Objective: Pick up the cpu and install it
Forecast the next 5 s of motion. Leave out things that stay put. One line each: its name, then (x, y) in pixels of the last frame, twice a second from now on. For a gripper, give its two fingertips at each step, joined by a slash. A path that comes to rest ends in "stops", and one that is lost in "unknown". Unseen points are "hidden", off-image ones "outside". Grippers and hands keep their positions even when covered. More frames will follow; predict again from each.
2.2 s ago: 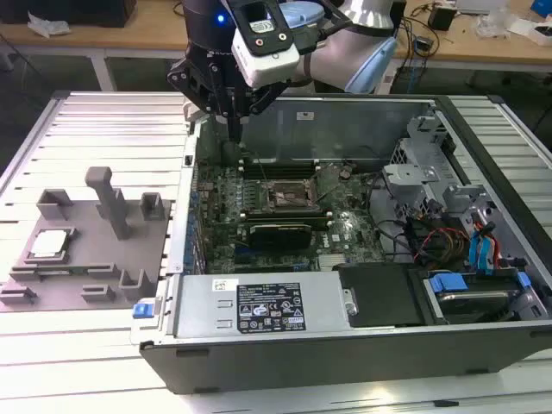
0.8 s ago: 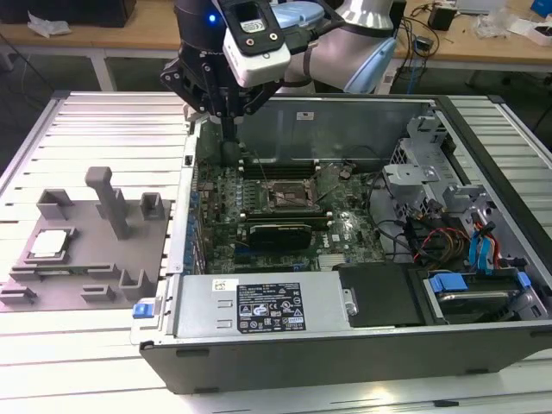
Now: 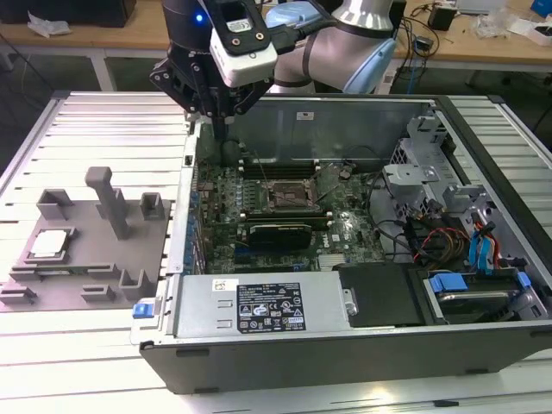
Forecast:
gripper: (222, 139)/(222, 139) (218, 139)/(218, 139) (213, 139)/(213, 139) (209, 139)/(208, 139) (203, 139)/(202, 139) (191, 139)/(190, 139) (182, 140)/(182, 139) (173, 140)/(172, 140) (165, 140)/(165, 140) (154, 140)/(153, 140) (146, 140)/(145, 140)

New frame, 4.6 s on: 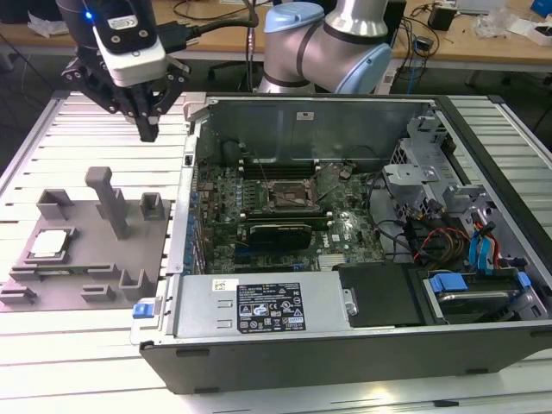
gripper: (152, 140)/(151, 140) (145, 140)/(144, 140) (138, 140)/(138, 140) (134, 140)/(134, 140) (126, 140)/(126, 140) (117, 140)/(116, 140) (108, 140)/(108, 140) (98, 140)/(97, 140) (86, 140)/(86, 140) (75, 140)/(74, 140) (62, 141)/(61, 141)

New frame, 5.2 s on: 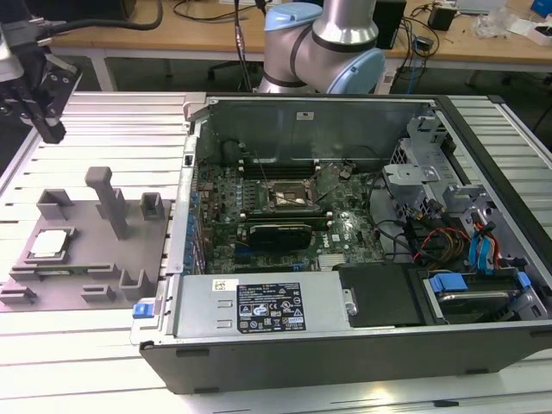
gripper: (57, 141)/(57, 141) (51, 145)/(50, 145) (49, 149)/(49, 149) (46, 156)/(46, 156) (43, 163)/(43, 163) (42, 170)/(42, 170) (41, 175)/(40, 175) (36, 181)/(35, 181) (33, 185)/(33, 185) stops

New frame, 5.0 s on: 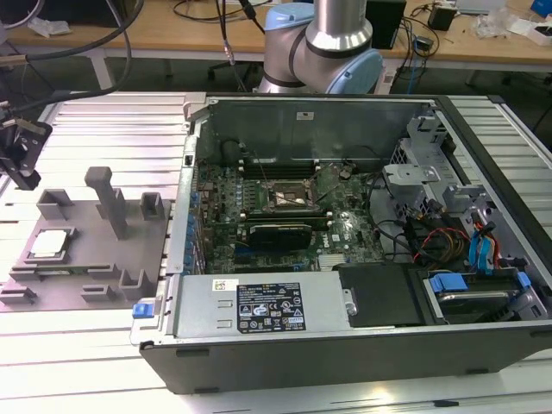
gripper: (33, 187)/(33, 187) (33, 187)/(33, 187) (34, 190)/(33, 190) (31, 194)/(31, 194) (31, 198)/(30, 198) (32, 202)/(31, 202) (33, 208)/(32, 208) (34, 213)/(33, 213) (35, 219)/(35, 219) (37, 224)/(37, 224) (39, 229)/(39, 228)

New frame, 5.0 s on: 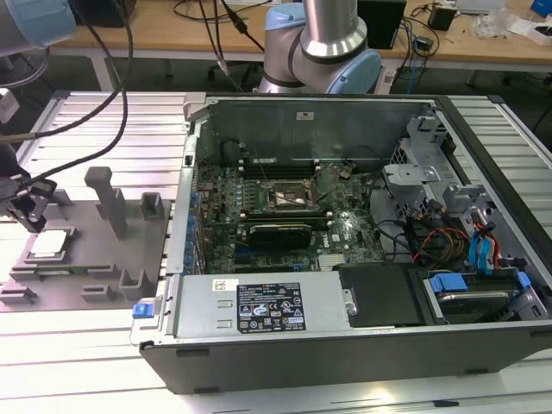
gripper: (39, 229)/(39, 228) (44, 236)/(44, 236) (47, 239)/(46, 239) (48, 242)/(48, 242) (49, 243)/(48, 243) (55, 243)/(42, 243) (62, 242)/(34, 242) stops

